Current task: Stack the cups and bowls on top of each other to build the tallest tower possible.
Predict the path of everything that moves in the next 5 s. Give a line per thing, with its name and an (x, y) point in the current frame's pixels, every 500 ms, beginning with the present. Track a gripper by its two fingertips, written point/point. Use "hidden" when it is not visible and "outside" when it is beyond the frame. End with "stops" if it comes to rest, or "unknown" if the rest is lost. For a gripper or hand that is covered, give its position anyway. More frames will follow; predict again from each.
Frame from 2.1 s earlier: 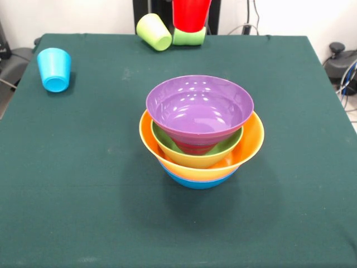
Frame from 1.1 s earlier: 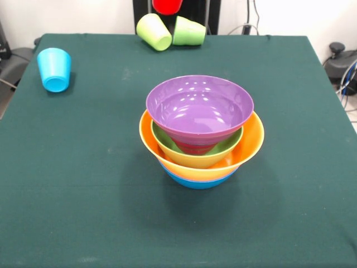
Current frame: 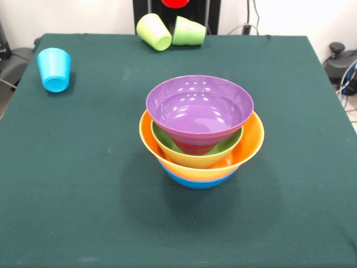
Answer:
red plastic cup: (175, 1) (169, 1) (153, 3) (106, 6) (52, 9) (36, 8) (34, 11) (41, 14) (42, 15) (47, 17) (59, 12)
gripper: outside outside outside outside (32, 2)/(32, 2) (17, 3)/(17, 3) (21, 11)/(21, 11) (28, 16)/(28, 16) (29, 16)/(29, 16) (34, 18)/(34, 18) (47, 8)/(47, 8)

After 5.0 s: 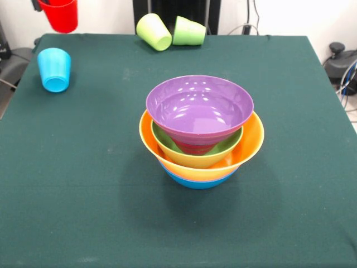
red plastic cup: (59, 12) (108, 8) (137, 6) (162, 8) (171, 10) (153, 11) (149, 5) (151, 2) (151, 2) (159, 3) (158, 6)
gripper: (46, 8)/(46, 8) (92, 2)/(92, 2) outside (152, 3)/(152, 3) (159, 4)/(159, 4) (141, 8)/(141, 8) outside outside outside outside outside

